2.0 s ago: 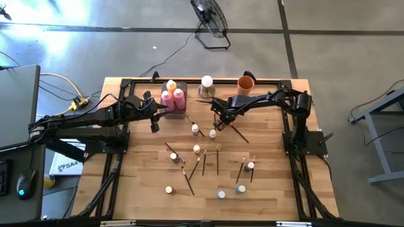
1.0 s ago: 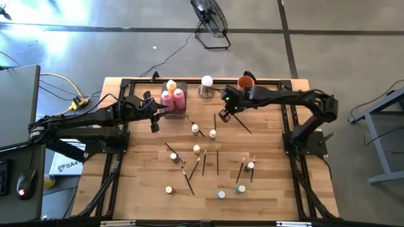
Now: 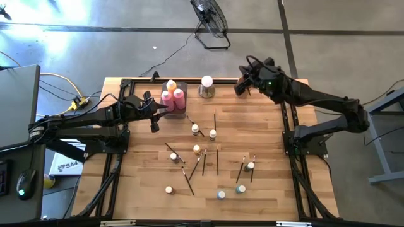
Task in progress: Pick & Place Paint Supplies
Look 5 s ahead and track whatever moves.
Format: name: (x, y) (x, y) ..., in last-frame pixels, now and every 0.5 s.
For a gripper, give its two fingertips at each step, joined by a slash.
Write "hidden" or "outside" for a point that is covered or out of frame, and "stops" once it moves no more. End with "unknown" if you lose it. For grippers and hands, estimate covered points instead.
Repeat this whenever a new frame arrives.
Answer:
robot's right gripper: (242, 68)/(242, 68) (239, 71)/(239, 71) (246, 58)/(246, 58) (250, 64)/(250, 64) (247, 70)/(247, 70) (243, 73)/(243, 73) (242, 73)/(244, 72) (246, 69)/(248, 67) (238, 98)/(238, 95) (232, 117)/(233, 114) (229, 124)/(229, 121)

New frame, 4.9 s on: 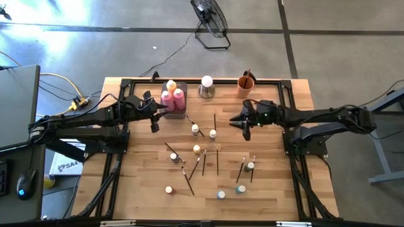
robot's left gripper: (169, 107)/(170, 111) (168, 107)/(169, 112) (168, 106)/(169, 111) (168, 106)/(169, 110) (168, 106)/(169, 110) (169, 107)/(170, 112) (173, 116)/(173, 121) (180, 119)/(180, 123) (184, 118)/(184, 126) (186, 117)/(186, 125) (188, 121)/(188, 130)

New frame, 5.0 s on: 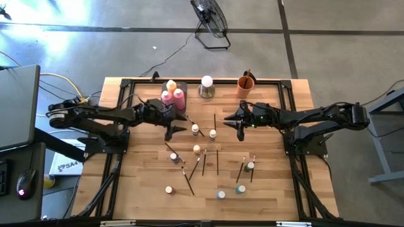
small white-capped paint bottle: (195, 130) (195, 130) (195, 130) (195, 130) (195, 130) (195, 130) (196, 129) (194, 127) (189, 122) (173, 113) (162, 108)
robot's left gripper: (188, 121)/(188, 130) (192, 124)/(191, 132) (198, 124)/(197, 132) (197, 124)/(197, 132) (197, 124)/(197, 132) (197, 124)/(197, 132) (197, 124)/(197, 129) (197, 125)/(197, 130) (194, 120)/(194, 125) (173, 105)/(174, 110) (160, 102)/(163, 107)

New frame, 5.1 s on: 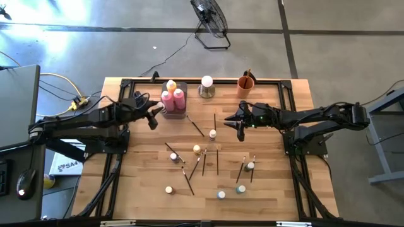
robot's left gripper: (161, 102)/(164, 107) (161, 103)/(164, 107) (161, 102)/(164, 106) (163, 104)/(166, 108) (164, 105)/(167, 109) (165, 106)/(168, 110) (165, 106)/(168, 110) (162, 103)/(168, 109) (164, 99)/(171, 106) stops

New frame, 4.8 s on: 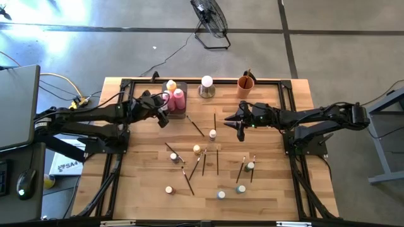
robot's left gripper: (166, 100)/(171, 108) (167, 102)/(172, 110) (167, 100)/(172, 109) (167, 100)/(172, 108) (168, 107)/(172, 117) (169, 113)/(172, 124) (169, 114)/(173, 124) (172, 119)/(174, 130) (179, 115)/(180, 126) (190, 116)/(188, 126) (197, 116)/(197, 126)

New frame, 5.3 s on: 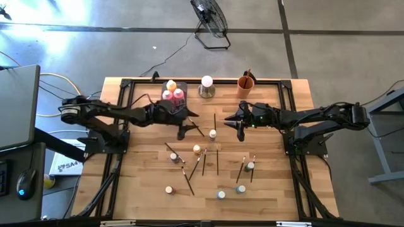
robot's left gripper: (199, 116)/(199, 126) (208, 123)/(206, 133) (209, 123)/(208, 133) (209, 123)/(208, 133) (209, 125)/(208, 135) (212, 126)/(211, 135) (213, 127)/(212, 136) (218, 129)/(217, 138) stops

